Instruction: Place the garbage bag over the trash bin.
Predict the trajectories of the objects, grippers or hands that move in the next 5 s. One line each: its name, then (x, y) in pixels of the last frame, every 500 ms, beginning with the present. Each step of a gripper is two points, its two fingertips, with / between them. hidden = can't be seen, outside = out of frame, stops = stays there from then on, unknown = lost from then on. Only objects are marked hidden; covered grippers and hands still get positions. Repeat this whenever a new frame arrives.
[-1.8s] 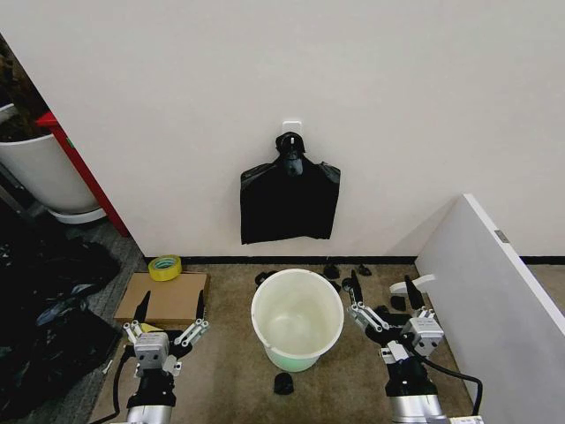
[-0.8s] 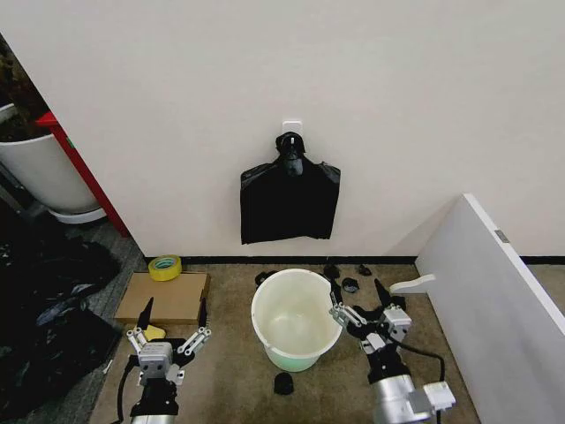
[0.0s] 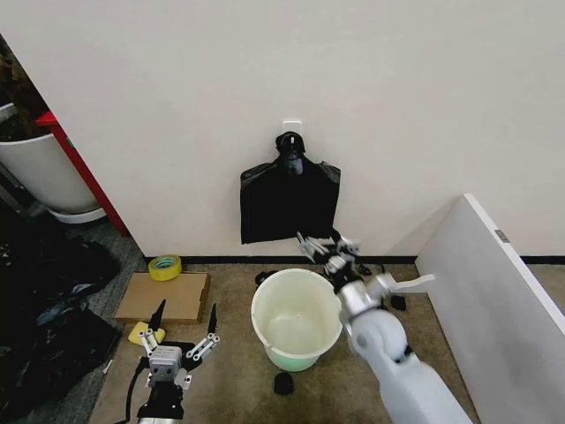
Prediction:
black garbage bag: (290, 196) (290, 196) (290, 195) (290, 196) (290, 196) (291, 198) (301, 208) (305, 219) (300, 225) (298, 226) (305, 221)
robot's left gripper: (166, 303)/(213, 307) (161, 306)/(209, 309) (157, 304)/(205, 306) (158, 304)/(206, 306) (160, 304)/(208, 306) (163, 301)/(211, 303) (170, 295)/(217, 299) (171, 292)/(219, 296) (173, 293)/(221, 298) (180, 286)/(228, 293) (219, 230)/(259, 251)
robot's right gripper: (323, 221)/(297, 221) (315, 194)/(290, 190) (307, 170)/(282, 166) (298, 165)/(286, 163) (292, 172)/(292, 172) (295, 206)/(295, 206) (303, 262)/(302, 262) (307, 308)/(307, 308) (303, 334)/(303, 334) (312, 308)/(312, 308) (318, 281)/(318, 281)

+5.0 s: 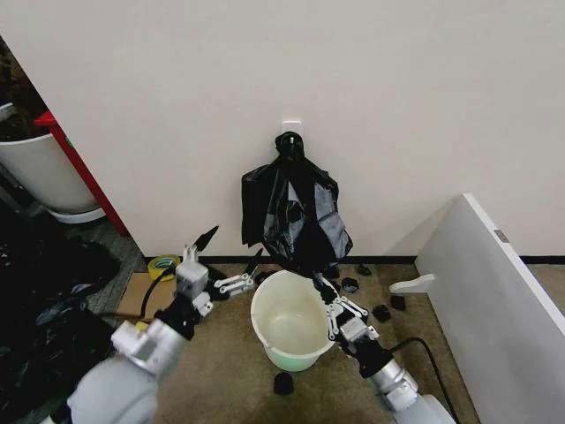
robot's left gripper: (219, 230)/(259, 251) (264, 207)/(296, 230) (296, 204)/(324, 230) (298, 215)/(318, 235) (306, 213)/(312, 217) (300, 208)/(311, 218) (294, 212)/(315, 232) (299, 224)/(307, 232) (297, 213)/(297, 213) (292, 210)/(292, 210) (289, 213)/(289, 213)
robot's right gripper: (318, 281)/(318, 281) (319, 281)/(319, 281) (326, 278)/(326, 278) (330, 276)/(330, 276) (335, 273)/(335, 274) (335, 274)/(334, 274) (335, 275)/(335, 275) (337, 274)/(337, 274) (336, 277)/(335, 278) (372, 260)/(349, 267) (365, 239)/(330, 253)

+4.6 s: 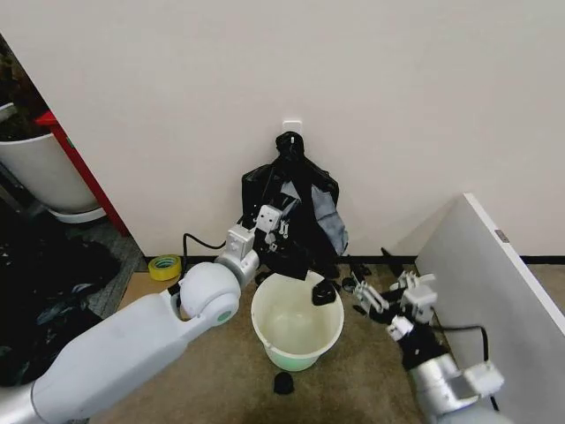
black garbage bag: (302, 224) (301, 224) (299, 224) (297, 224) (296, 223) (298, 219) (305, 232) (311, 258) (314, 289) (311, 293) (305, 307)
robot's left gripper: (289, 212)/(289, 212) (287, 213)/(287, 213) (283, 212)/(283, 213) (280, 213)/(280, 213) (274, 208)/(274, 208) (267, 200)/(267, 200) (270, 220)/(271, 220) (283, 239)/(283, 239) (291, 233)/(291, 233) (291, 247)/(291, 248) (276, 271)/(276, 271)
robot's right gripper: (381, 249)/(352, 256) (362, 236)/(327, 251) (345, 217)/(315, 230) (330, 217)/(317, 223) (331, 217)/(331, 217) (331, 218)/(331, 218) (345, 231)/(345, 231) (359, 264)/(359, 264) (373, 248)/(373, 248) (359, 255)/(358, 255) (353, 290)/(353, 290)

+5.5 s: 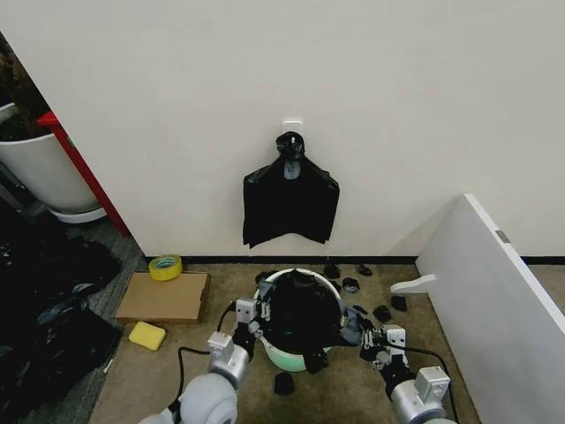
black garbage bag: (305, 315) (300, 320) (295, 328) (295, 327) (293, 328) (294, 329) (296, 327) (298, 327) (299, 328) (301, 329) (299, 318)
robot's left gripper: (274, 286)/(274, 286) (254, 314)/(254, 314) (242, 328)/(242, 328) (243, 315)/(243, 315) (237, 314)/(243, 315) (217, 308)/(241, 315) (227, 310)/(256, 327) (232, 307)/(256, 319) (241, 308)/(257, 321) (247, 303)/(262, 322) (243, 291)/(261, 307)
robot's right gripper: (358, 314)/(358, 314) (357, 342)/(357, 342) (349, 355)/(349, 355) (349, 353)/(348, 353) (352, 353)/(349, 354) (365, 353)/(343, 358) (377, 353)/(341, 362) (377, 348)/(341, 357) (377, 343)/(341, 352) (378, 329)/(343, 334) (380, 327)/(345, 332)

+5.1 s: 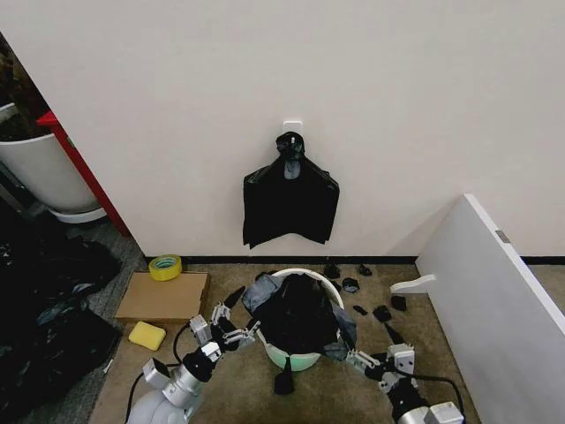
black garbage bag: (299, 316) (299, 315) (299, 315) (299, 315) (300, 316) (303, 317) (303, 306) (301, 297) (296, 302) (290, 306) (291, 306)
pale green trash bin: (298, 319) (298, 319) (298, 319) (298, 319) (298, 319) (300, 319) (304, 309) (306, 304) (299, 311) stops
robot's left gripper: (242, 288)/(263, 306) (192, 276)/(224, 289) (152, 291)/(192, 294) (152, 301)/(196, 302) (149, 301)/(194, 303) (147, 303)/(192, 304) (148, 298)/(192, 298) (153, 298)/(197, 299) stops
robot's right gripper: (382, 322)/(346, 327) (392, 299)/(359, 304) (364, 265)/(339, 278) (347, 279)/(328, 290) (331, 282)/(323, 287) (326, 287)/(326, 287) (344, 281)/(344, 281) (349, 293)/(348, 293) (338, 309)/(338, 308) (332, 315)/(331, 314) (360, 308)/(340, 300)

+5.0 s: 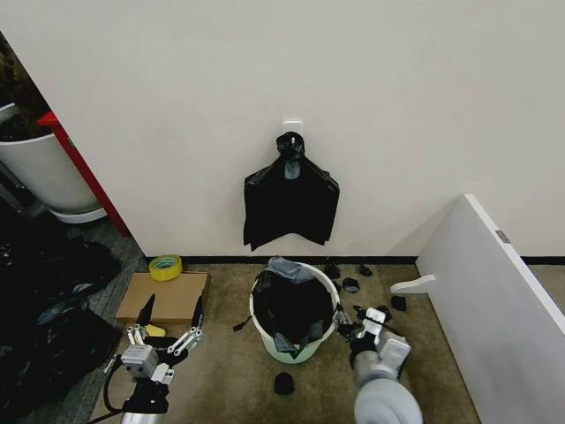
black garbage bag: (291, 306) (291, 306) (291, 306) (291, 306) (287, 302) (278, 297) (271, 304) (272, 307) (263, 299) stops
robot's left gripper: (154, 297)/(197, 298) (151, 298)/(194, 300) (144, 292)/(189, 298) (152, 294)/(196, 300) (145, 294)/(189, 297) (137, 269)/(182, 274) (181, 270)/(221, 283) (209, 267)/(240, 287) (201, 264)/(229, 284) (230, 269)/(255, 290) (248, 290)/(273, 305)
robot's right gripper: (360, 308)/(340, 300) (300, 324)/(270, 351) (289, 334)/(264, 356) (280, 339)/(271, 348) (268, 332)/(268, 332) (234, 319)/(234, 319) (235, 340)/(235, 341) (238, 343)/(238, 343) (220, 349)/(219, 350) (224, 350)/(224, 350) (226, 350)/(225, 350)

